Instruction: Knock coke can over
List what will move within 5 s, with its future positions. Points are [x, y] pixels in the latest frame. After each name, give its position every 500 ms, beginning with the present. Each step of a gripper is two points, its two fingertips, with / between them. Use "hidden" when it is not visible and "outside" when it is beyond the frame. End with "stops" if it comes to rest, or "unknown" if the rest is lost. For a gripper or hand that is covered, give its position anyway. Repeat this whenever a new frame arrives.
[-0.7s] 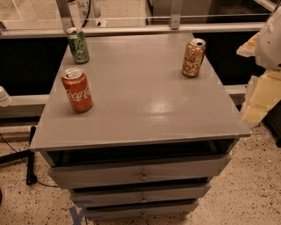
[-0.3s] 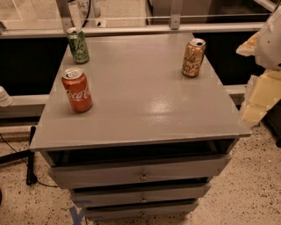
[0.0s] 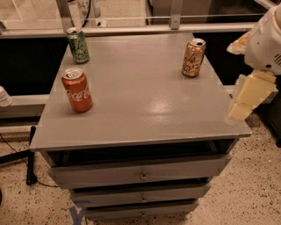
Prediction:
red Coca-Cola can: [77, 91] [77, 91] [77, 91] [77, 91] [77, 91] [77, 91] [77, 91] [76, 92] [85, 85] [100, 73] [116, 66]
robot gripper: [229, 120]/[228, 50] [190, 112]/[197, 47] [158, 108]/[172, 50] [130, 106]/[149, 56] [103, 105]/[126, 62] [84, 105]/[108, 62] [65, 105]/[89, 63] [62, 100]/[78, 73] [72, 91]/[84, 71] [89, 80]/[99, 58] [108, 77]/[114, 52]

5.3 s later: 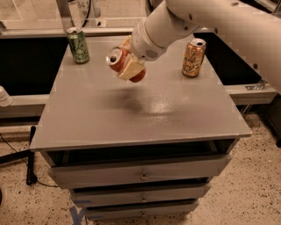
red Coca-Cola can: [126, 65] [131, 64] [133, 63] [134, 64] [135, 64] [136, 71] [136, 79] [132, 90] [120, 106] stops
robot gripper: [119, 77]/[123, 51] [125, 76]/[127, 50] [127, 76]/[129, 50] [129, 77]/[130, 50] [130, 77]/[130, 51] [132, 86]/[130, 58] [135, 94]/[129, 65] [139, 105]/[126, 70] [148, 121]/[118, 69] [156, 120]/[129, 67] [184, 109]/[166, 52]

